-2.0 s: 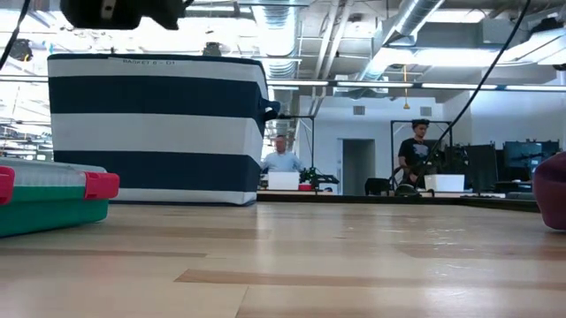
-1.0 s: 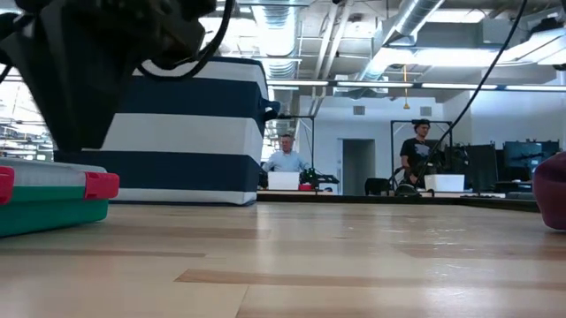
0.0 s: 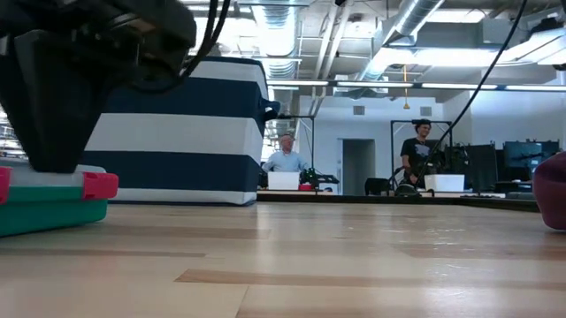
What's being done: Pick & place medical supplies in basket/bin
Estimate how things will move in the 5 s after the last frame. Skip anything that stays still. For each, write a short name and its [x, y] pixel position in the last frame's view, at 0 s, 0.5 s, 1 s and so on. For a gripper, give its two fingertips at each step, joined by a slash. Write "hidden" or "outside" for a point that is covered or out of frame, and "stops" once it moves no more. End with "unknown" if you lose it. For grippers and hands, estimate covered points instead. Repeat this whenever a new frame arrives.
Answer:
green first aid box with red latches: [45, 196] [52, 197] [103, 121] [164, 26] hidden hidden hidden hidden hidden hidden hidden
robot's left gripper: [40, 180]/[55, 182] [33, 195]/[45, 200] [52, 171]/[52, 172] outside outside [166, 78]/[166, 78] [176, 127]/[176, 127] [166, 140]/[174, 140] [184, 50]/[192, 47] outside outside
robot's right gripper: [338, 1]/[338, 5] [339, 2]/[338, 6] [339, 2]/[338, 6] [343, 4]/[342, 8] [344, 4]/[344, 8] [344, 4]/[345, 9] [344, 4]/[345, 9] [344, 4]/[345, 9] [350, 7]/[351, 8] outside outside

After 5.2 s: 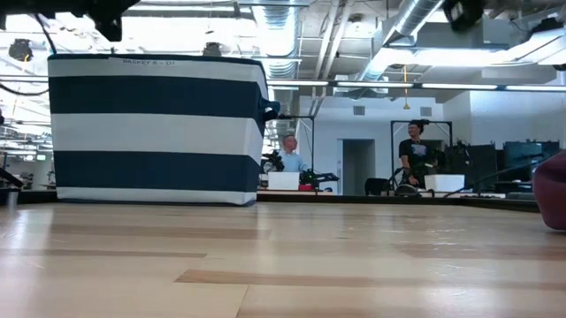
robot's left gripper: outside [149, 5]/outside outside outside [153, 75]/[143, 64] [147, 116]/[140, 105] stops
robot's right gripper: outside [463, 26]/[449, 38] [467, 58]/[452, 69] [466, 63]/[452, 74] [448, 80]/[439, 89] stops

